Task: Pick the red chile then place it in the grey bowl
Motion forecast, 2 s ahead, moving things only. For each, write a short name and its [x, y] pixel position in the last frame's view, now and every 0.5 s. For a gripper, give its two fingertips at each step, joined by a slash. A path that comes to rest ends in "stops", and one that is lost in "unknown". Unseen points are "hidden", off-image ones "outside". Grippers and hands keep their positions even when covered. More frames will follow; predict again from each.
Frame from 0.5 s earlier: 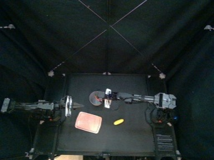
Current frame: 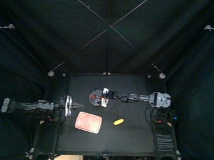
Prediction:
right gripper: [93, 93]/[93, 101] [108, 97]/[109, 104] [124, 103]/[124, 110] [132, 105]/[132, 112] [132, 105]/[132, 112]

